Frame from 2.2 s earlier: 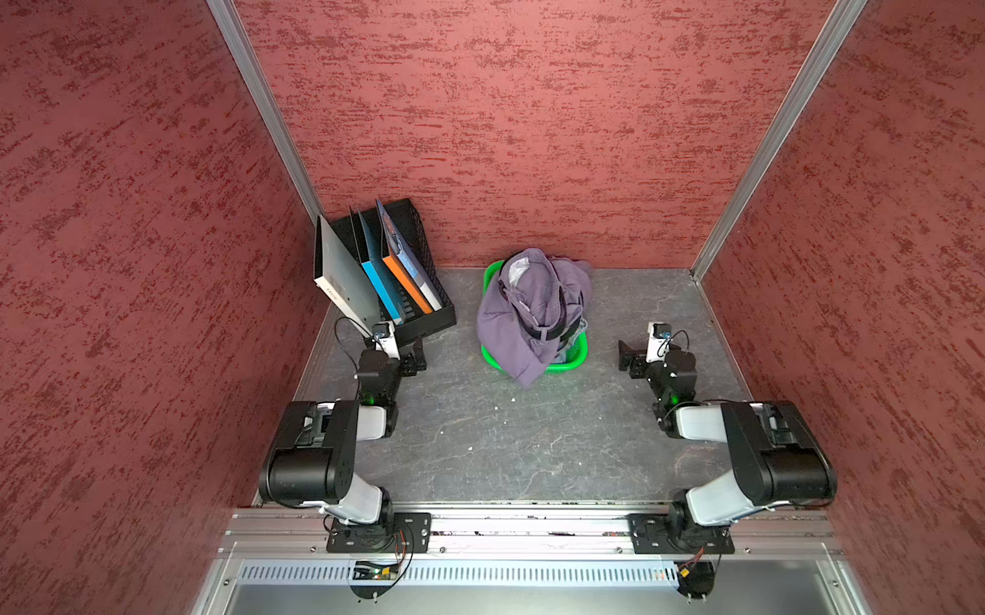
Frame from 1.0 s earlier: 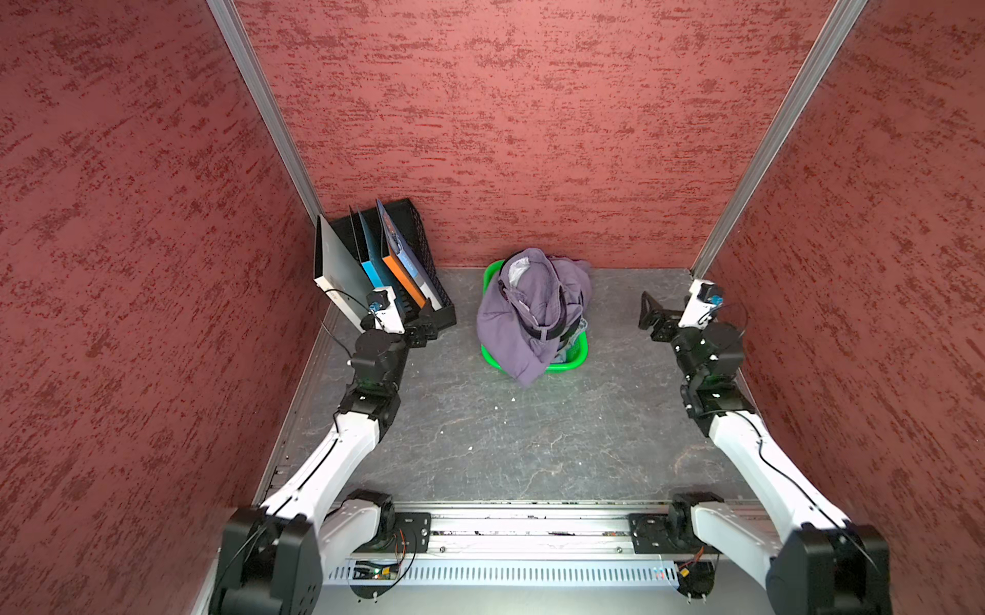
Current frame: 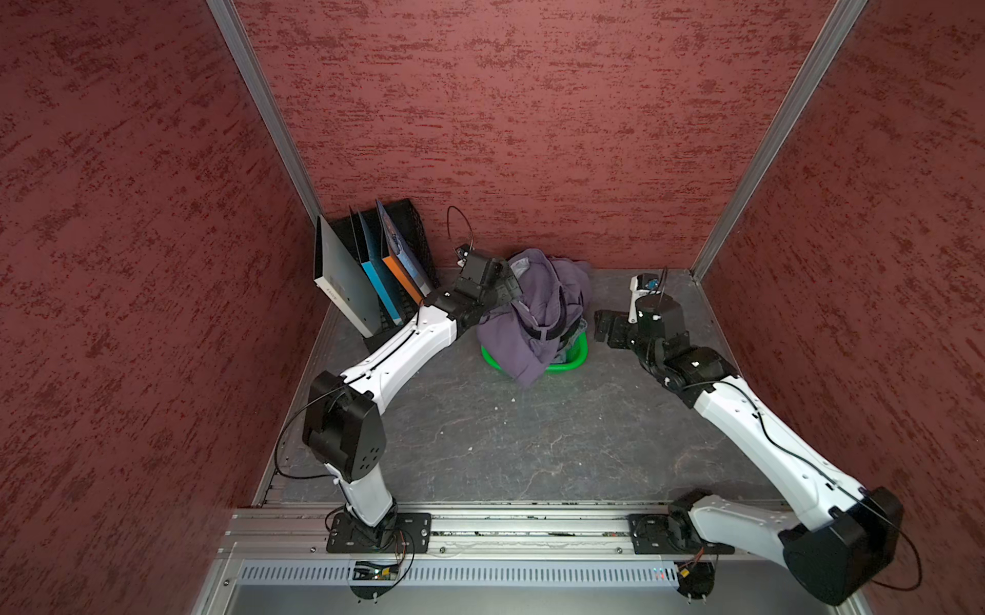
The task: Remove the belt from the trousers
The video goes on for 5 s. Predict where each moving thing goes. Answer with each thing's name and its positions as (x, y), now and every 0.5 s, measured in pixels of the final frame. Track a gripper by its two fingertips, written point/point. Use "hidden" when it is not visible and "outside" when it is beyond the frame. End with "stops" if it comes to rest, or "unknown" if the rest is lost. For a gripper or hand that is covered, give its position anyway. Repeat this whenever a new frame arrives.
purple trousers: (532, 312) (532, 312) (532, 312) (532, 311) (563, 232) (540, 247) (542, 254) (552, 254) (565, 261) (549, 267) (541, 252)
black belt: (546, 312) (546, 312) (546, 311) (546, 308) (580, 188) (551, 207) (536, 221) (528, 227) (557, 215) (584, 223) (595, 172)
green basket of clothes: (534, 317) (534, 317) (534, 317) (534, 317) (534, 317) (534, 315) (572, 309) (616, 302) (616, 304) (605, 309) (602, 309)
robot's left gripper: (481, 297)/(514, 281) (489, 303)/(522, 287) (506, 307)/(535, 288) (513, 304)/(514, 303) (546, 217)/(549, 216) (496, 191)/(499, 189) (484, 209)/(488, 208) (474, 211)/(477, 210) (491, 216)/(496, 216) (458, 162)/(465, 162) (552, 144)/(560, 146)
robot's right gripper: (598, 314)/(638, 317) (591, 329)/(631, 330) (589, 328)/(629, 328) (591, 326)/(632, 326) (574, 336)/(611, 338) (574, 344)/(589, 348) (599, 330)/(604, 331) (657, 326)/(676, 330) (654, 308)/(689, 321) (625, 340)/(657, 352) (597, 304)/(624, 309)

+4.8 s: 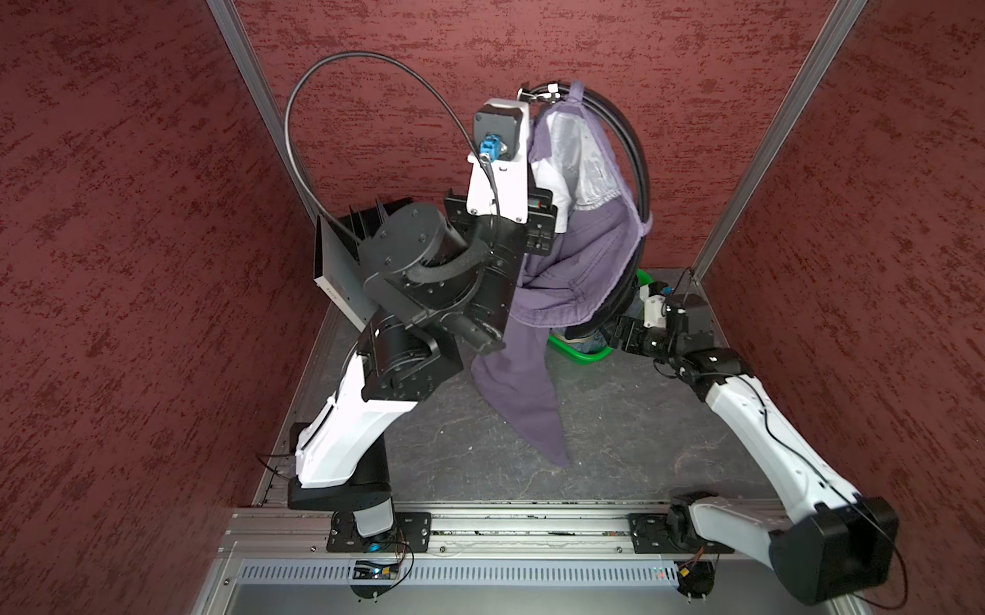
purple trousers: (559, 271) (516, 223) (422, 231) (456, 238) (480, 280) (480, 327) (469, 357) (460, 355) (471, 346) (513, 342) (527, 378)
black belt: (603, 200) (582, 131) (459, 126) (496, 135) (528, 193) (523, 269) (512, 312) (483, 303) (497, 305) (522, 313) (535, 340)
green basket of clothes: (602, 309) (603, 309) (603, 306) (619, 303) (623, 303) (646, 298) stops
robot's left gripper: (521, 151)/(528, 152) (413, 78)/(422, 78) (311, 65)/(320, 63) (390, 98)/(397, 97) (453, 154)/(458, 153) (480, 244)/(483, 244) (476, 309)/(478, 307) (447, 305)/(449, 303) (458, 306)/(461, 305) (485, 304)/(488, 303) (509, 342)/(512, 341)
robot's right gripper: (601, 326)/(631, 333) (577, 330)/(597, 338) (610, 329)/(639, 337) (597, 315)/(623, 323) (557, 323)/(568, 326) (591, 331)/(611, 336) (519, 356)/(534, 351) (445, 398)/(456, 392) (445, 403)/(458, 400) (550, 367)/(571, 366) (560, 361)/(583, 360)

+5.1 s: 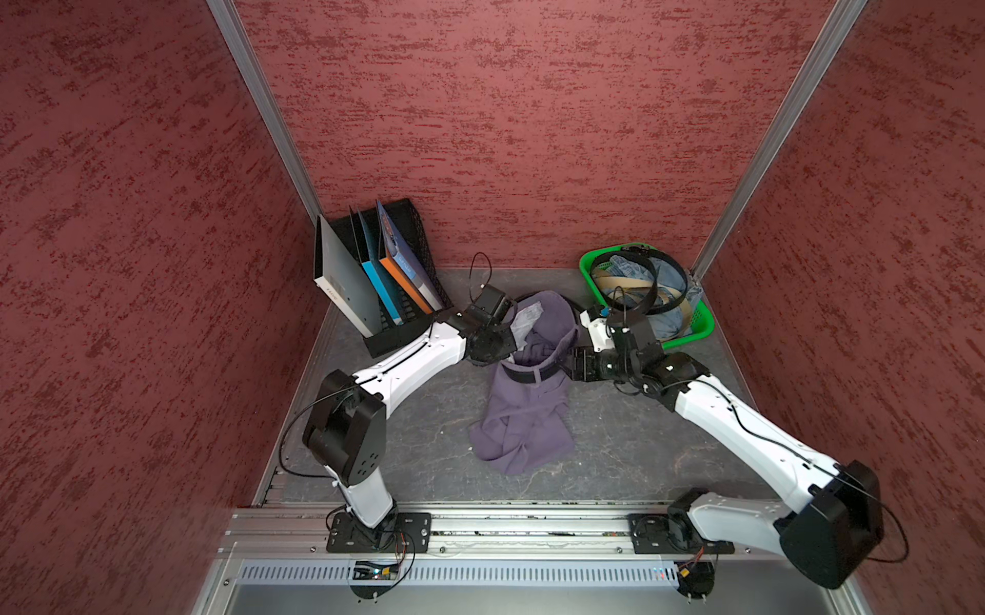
purple trousers: (528, 387) (531, 397) (536, 393) (545, 383) (549, 392) (549, 399) (546, 395) (546, 395) (550, 385) (556, 371) (565, 353)
black belt: (537, 346) (544, 364) (546, 359) (552, 351) (565, 363) (571, 364) (565, 360) (565, 360) (571, 353) (585, 341) (593, 372)
green basket of clothes: (646, 298) (646, 298) (655, 298) (676, 297) (689, 297) stops
robot's left gripper: (504, 352)/(507, 351) (498, 378)/(501, 376) (508, 365)/(510, 363) (511, 361)/(513, 359) (521, 364)/(534, 358) (520, 344)/(551, 334) (495, 317)/(513, 305) (509, 350)/(527, 335) (515, 343)/(532, 334) (540, 431)/(550, 421) (566, 409)/(573, 398)
robot's right gripper: (556, 362)/(578, 360) (584, 368)/(609, 370) (579, 322)/(599, 329) (592, 282)/(611, 290) (582, 304)/(602, 312) (558, 343)/(578, 346) (539, 366)/(558, 363) (541, 382)/(555, 377) (552, 380)/(553, 380) (568, 310)/(569, 310) (569, 328)/(570, 327)

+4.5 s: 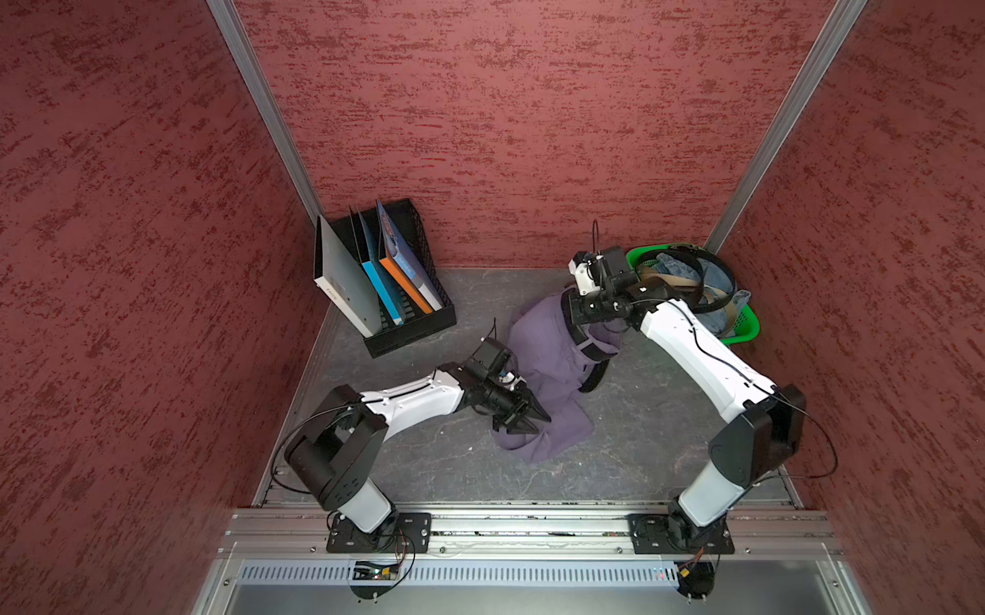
purple trousers: (556, 371) (565, 353) (571, 344) (565, 371) (561, 380) (560, 380) (560, 377) (547, 358) (524, 334) (529, 333) (520, 333)
black belt: (585, 341) (593, 372) (598, 405) (590, 437) (597, 430) (597, 430) (596, 425) (576, 396) (551, 373) stops
robot's left gripper: (540, 431)/(550, 421) (566, 409)/(573, 398) (532, 328)/(539, 321) (515, 335)/(525, 328) (570, 314)/(581, 310) (581, 376)/(591, 377) (563, 380)/(574, 383) (514, 338)/(525, 337) (510, 349)/(521, 346) (525, 305)/(535, 302) (511, 335)/(518, 332)
robot's right gripper: (568, 310)/(569, 310) (569, 328)/(570, 328) (555, 382)/(556, 381) (530, 465)/(539, 456) (583, 387)/(607, 387) (617, 428)/(643, 434) (626, 436)/(627, 436) (591, 364)/(594, 363) (579, 345)/(581, 343) (581, 336)/(602, 328) (527, 371)/(547, 365)

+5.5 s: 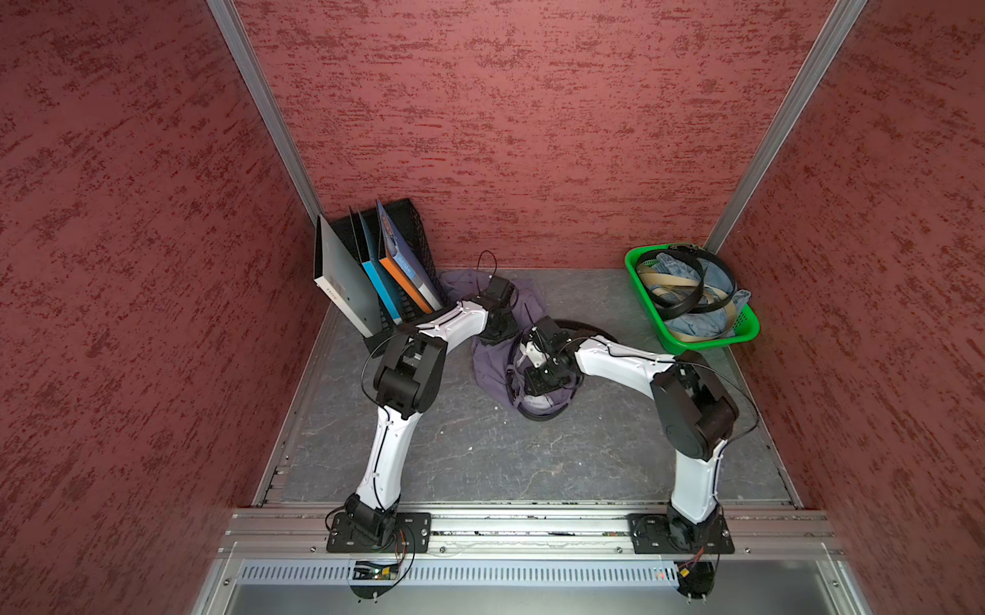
purple trousers: (512, 335) (517, 334) (533, 344) (532, 342) stops
black belt: (552, 367) (567, 356) (584, 369) (586, 368) stops
robot's left gripper: (502, 338)/(509, 335) (512, 346)/(521, 342) (531, 355)/(541, 351) (536, 331)/(547, 326) (542, 394)/(552, 389) (547, 401)/(558, 393) (548, 407)/(559, 398) (559, 393)/(571, 385) (564, 403)/(574, 397) (564, 405)/(574, 398) (560, 399)/(566, 396)
robot's right gripper: (527, 391)/(539, 387) (574, 377)/(589, 374) (542, 358)/(561, 353) (576, 379)/(594, 376) (594, 406)/(611, 403) (588, 412)/(603, 409) (581, 405)/(595, 402) (585, 413)/(601, 410) (601, 393)/(620, 393) stops

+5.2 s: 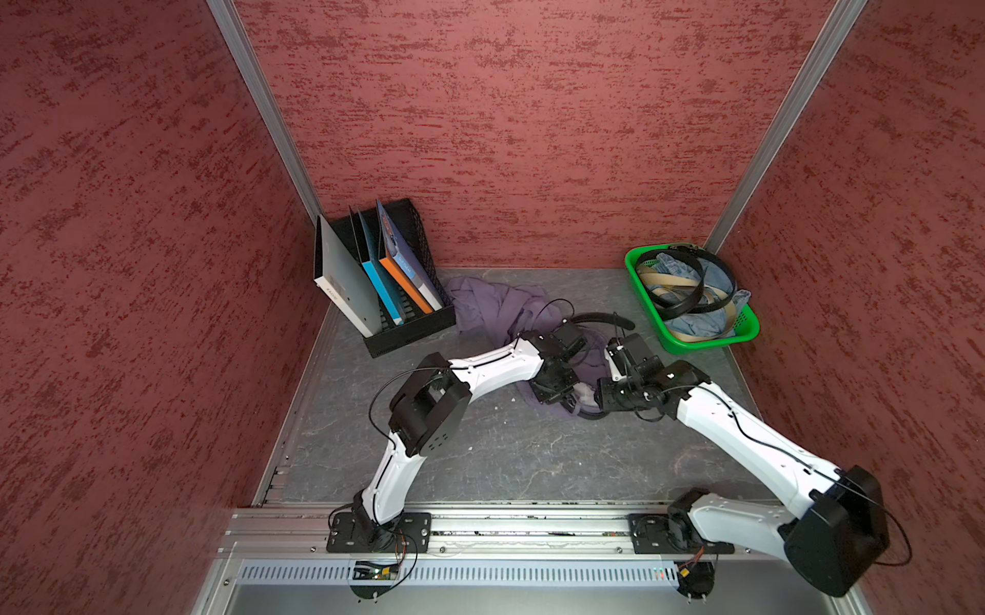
purple trousers: (526, 338) (538, 328) (542, 322) (536, 324) stops
black belt: (589, 363) (593, 342) (594, 333) (589, 343) stops
robot's left gripper: (559, 399)/(565, 396) (552, 379)/(556, 377) (540, 348)/(544, 348) (536, 359)/(539, 359) (533, 358)/(536, 358) stops
robot's right gripper: (595, 398)/(613, 397) (579, 403)/(595, 401) (562, 397)/(576, 392) (541, 382)/(554, 377) (540, 380)/(546, 377) (534, 377)/(541, 374) (546, 395)/(555, 392) (547, 402)/(555, 399) (544, 389)/(552, 386) (545, 393)/(553, 389) (545, 382)/(553, 378)

